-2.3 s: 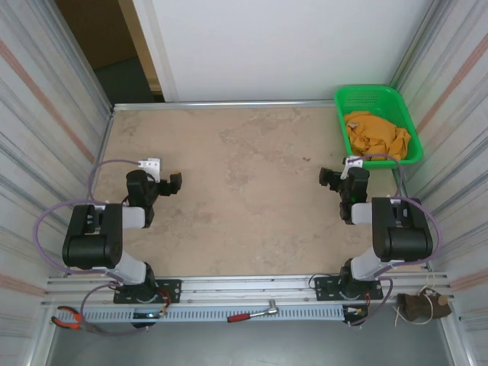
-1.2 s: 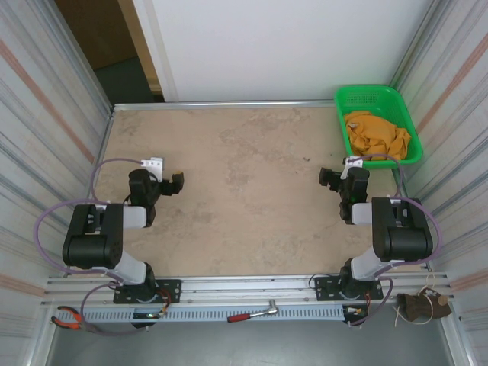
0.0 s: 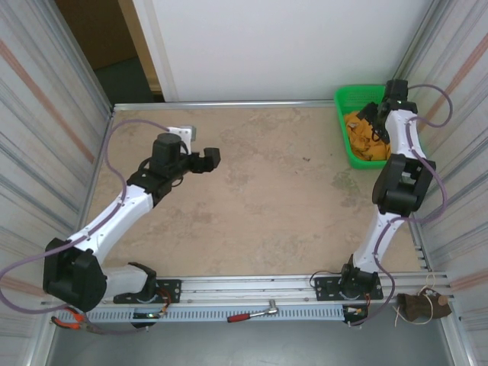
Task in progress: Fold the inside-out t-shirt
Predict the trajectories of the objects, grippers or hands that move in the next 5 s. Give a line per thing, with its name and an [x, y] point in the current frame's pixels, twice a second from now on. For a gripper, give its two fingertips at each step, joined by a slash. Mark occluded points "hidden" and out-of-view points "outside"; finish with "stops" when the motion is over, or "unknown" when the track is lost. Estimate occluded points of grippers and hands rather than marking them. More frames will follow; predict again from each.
orange t-shirt: [376, 136] [375, 136] [361, 99] [298, 151] [260, 181] [261, 181] [260, 171] [265, 128] [259, 146] [255, 168] [255, 173]
robot's left gripper: [191, 151]/[216, 152] [201, 157]/[225, 158] [208, 154]/[232, 155] [199, 148]/[224, 150] [193, 169]/[219, 170] [216, 201]/[241, 202] [222, 173]/[223, 173] [193, 94]/[194, 94] [208, 102]/[209, 102] [197, 115]/[220, 110] [176, 170]/[198, 165]
robot's right gripper: [364, 118]/[381, 135] [366, 131]/[368, 134] [370, 59]/[370, 59] [290, 79]/[291, 80] [279, 148]/[294, 152] [251, 166]/[266, 166] [270, 151]/[270, 151] [332, 81]/[333, 81] [303, 86]/[303, 86] [290, 125]/[303, 130] [256, 224]/[269, 221]

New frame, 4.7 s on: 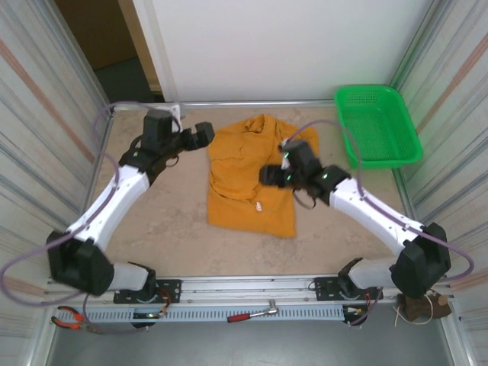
orange t-shirt: [255, 173] [255, 173] [255, 173] [255, 173] [255, 174] [261, 177] [274, 173] [277, 168] [256, 173] [245, 175] [244, 175]
robot's left gripper: [187, 134]/[211, 129] [174, 174]/[197, 168] [177, 176]/[199, 169] [175, 185]/[196, 176] [177, 187]/[197, 177] [185, 198]/[204, 187] [216, 210]/[238, 204] [239, 192]/[240, 191] [189, 149]/[202, 145] [167, 177]/[187, 169] [154, 184]/[172, 172]
robot's right gripper: [263, 174]/[279, 175] [258, 227]/[268, 224] [254, 207]/[254, 207] [246, 155]/[260, 158] [248, 132]/[263, 134] [276, 135]/[276, 135] [298, 106]/[298, 106] [306, 125]/[306, 125] [318, 165]/[320, 166] [262, 145]/[277, 146] [232, 179]/[237, 177]

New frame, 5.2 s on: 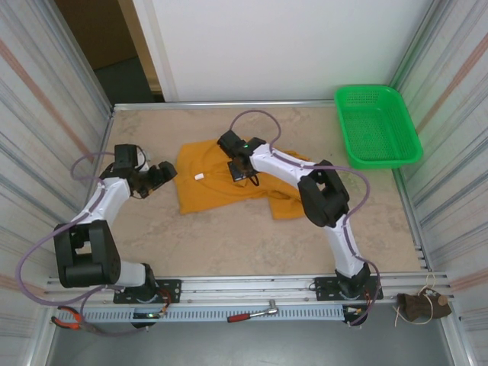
orange t-shirt: [244, 175] [244, 175] [245, 175] [253, 161] [260, 147] [255, 144] [246, 142] [236, 140] [244, 162] [247, 164] [245, 167]
robot's left gripper: [157, 186]/[174, 174] [171, 190]/[188, 181] [182, 185]/[183, 184] [152, 104]/[152, 104] [114, 79]/[115, 79] [149, 74]/[149, 74] [115, 21]/[115, 21] [177, 168]/[177, 168] [199, 213]/[220, 212] [182, 153]/[202, 145] [176, 168]/[192, 156]
robot's right gripper: [244, 171]/[245, 171] [271, 153]/[271, 153] [275, 153]/[276, 153] [355, 81]/[355, 81] [440, 53]/[440, 53] [346, 52]/[346, 52] outside [326, 164]/[326, 164] [339, 183]/[348, 195] [296, 174]/[306, 181] [290, 175]/[299, 182]

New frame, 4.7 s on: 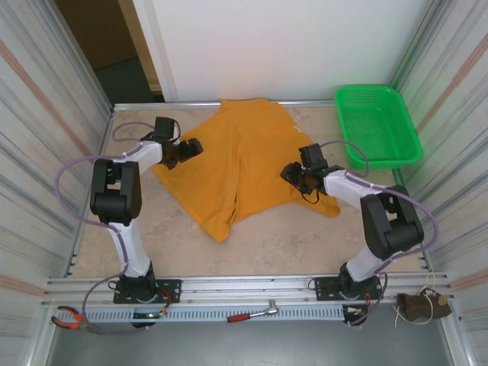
orange t-shirt: [247, 164] [243, 168] [241, 179] [240, 189] [240, 189] [243, 185] [242, 183] [239, 182] stops
robot's left gripper: [182, 160]/[200, 151] [174, 178]/[189, 165] [187, 228]/[202, 213] [192, 205]/[210, 190] [200, 154]/[218, 143] [198, 154]/[214, 142] [197, 150]/[213, 137] [182, 148]/[196, 133] [190, 146]/[211, 137] [193, 215]/[218, 215] [196, 213]/[221, 213]
robot's right gripper: [285, 175]/[294, 181] [296, 171]/[304, 179] [293, 148]/[301, 156] [288, 142]/[297, 149] [286, 157]/[296, 163] [288, 130]/[297, 137] [288, 126]/[296, 132] [274, 130]/[285, 136] [281, 207]/[294, 212] [292, 234]/[307, 243] [292, 239]/[293, 239]

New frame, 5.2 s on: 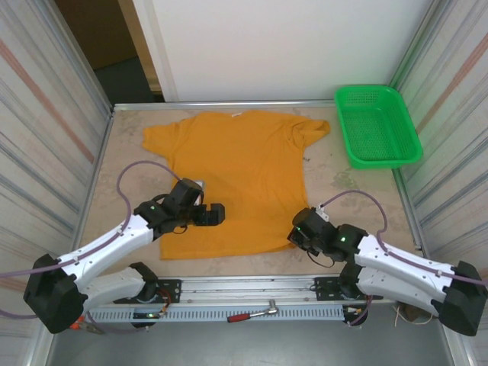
robot's left gripper: [196, 213]/[221, 213] [224, 216]/[247, 232] [256, 219]/[275, 242] [247, 215]/[259, 227] [249, 188]/[249, 189] [250, 193]/[251, 193] [245, 196]/[246, 197] [249, 192]/[250, 193] [259, 182]/[260, 182] [242, 182]/[242, 183] [251, 175]/[251, 175]
robot's right gripper: [293, 234]/[293, 235] [295, 223]/[295, 223] [295, 221]/[296, 221] [295, 219]/[296, 219] [283, 218]/[286, 220] [229, 244]/[229, 244] [230, 220]/[230, 220] [247, 199]/[247, 199] [233, 186]/[233, 186] [239, 170]/[241, 177] [232, 171]/[235, 178]

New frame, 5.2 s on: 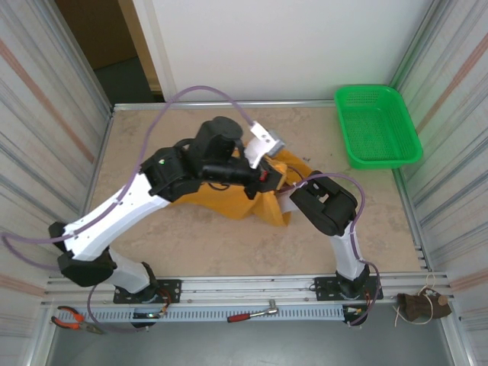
orange t-shirt: [240, 185] [239, 190] [248, 191] [256, 191] [255, 193] [251, 188] [245, 178] [240, 168] [244, 157] [251, 147] [257, 136]
robot's left gripper: [285, 178]/[286, 179] [314, 198]/[314, 199] [343, 209]/[343, 210] [364, 213]/[364, 214] [360, 214]/[361, 215] [310, 165]/[310, 165] [220, 116]/[221, 116] [169, 123]/[170, 123] [173, 150]/[173, 150] [168, 152]/[181, 143] [235, 150]/[254, 152]
robot's right gripper: [227, 167]/[230, 174] [229, 160]/[234, 169] [223, 155]/[231, 167] [225, 152]/[234, 166] [235, 168]/[236, 170] [234, 169]/[234, 169] [229, 165]/[229, 166] [228, 155]/[228, 155] [235, 141]/[235, 141] [262, 101]/[262, 101] [256, 85]/[257, 86]

